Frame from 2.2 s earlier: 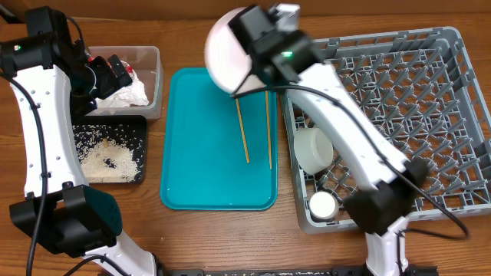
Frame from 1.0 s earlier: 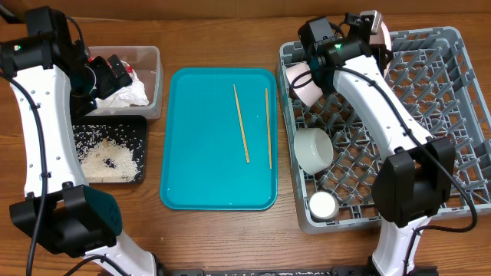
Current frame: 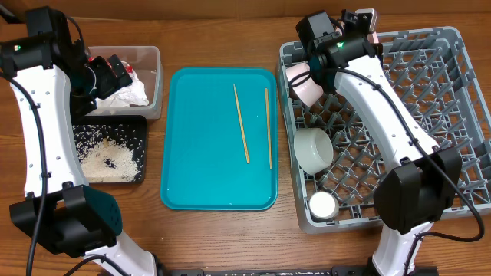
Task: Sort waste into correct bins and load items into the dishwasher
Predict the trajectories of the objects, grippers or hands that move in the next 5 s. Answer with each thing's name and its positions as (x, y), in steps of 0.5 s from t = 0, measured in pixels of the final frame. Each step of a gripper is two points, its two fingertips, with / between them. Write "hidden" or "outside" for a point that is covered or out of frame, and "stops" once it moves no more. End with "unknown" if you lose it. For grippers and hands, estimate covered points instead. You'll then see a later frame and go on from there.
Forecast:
pink plate: (354, 48) (354, 59) (349, 77) stops
wooden chopstick: (242, 123) (242, 123) (242, 123) (242, 123) (242, 123) (242, 123) (245, 120) (305, 82) (348, 111) (346, 127) (343, 143)
robot's right gripper: (386, 59)/(387, 59) (385, 68)/(385, 68) (351, 68)/(393, 67) (256, 71)/(289, 69) (236, 127)/(251, 122) (245, 131)/(246, 130) (250, 126)/(250, 126) (314, 82)/(314, 82) (358, 118)/(358, 118) (364, 158)/(365, 158) (350, 142)/(359, 141)

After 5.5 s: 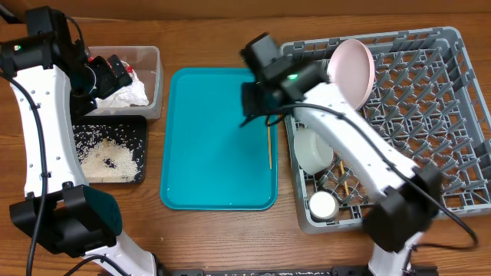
wooden chopstick: (269, 129) (269, 129) (265, 131) (277, 123) (302, 107) (333, 134) (350, 166) (347, 179) stops
robot's right gripper: (250, 109)/(268, 106) (254, 122)/(271, 121) (263, 129)/(268, 128) (272, 118)/(273, 118) (314, 91)/(315, 91) (364, 126)/(364, 126) (368, 153)/(370, 153) (363, 155)/(372, 155) (360, 137)/(411, 146) (365, 91)/(417, 97) (375, 133)/(421, 137)

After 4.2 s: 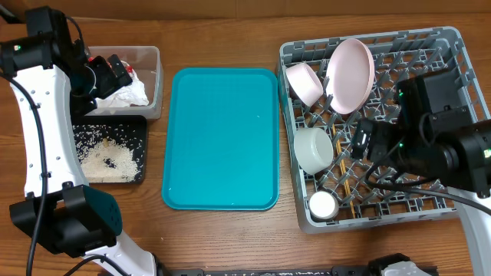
robot's left gripper: (97, 107)/(130, 83) (97, 107)/(130, 83) (97, 107)/(130, 83) (97, 107)/(130, 83) (97, 107)/(130, 83) (97, 107)/(130, 83) (87, 57)/(126, 43) (104, 108)/(152, 109) (129, 151)/(171, 151) (129, 164)/(170, 161) (129, 164)/(169, 161)
robot's right gripper: (364, 153)/(416, 161) (377, 98)/(428, 104) (370, 143)/(413, 145) (359, 157)/(399, 158) (356, 158)/(395, 158) stops

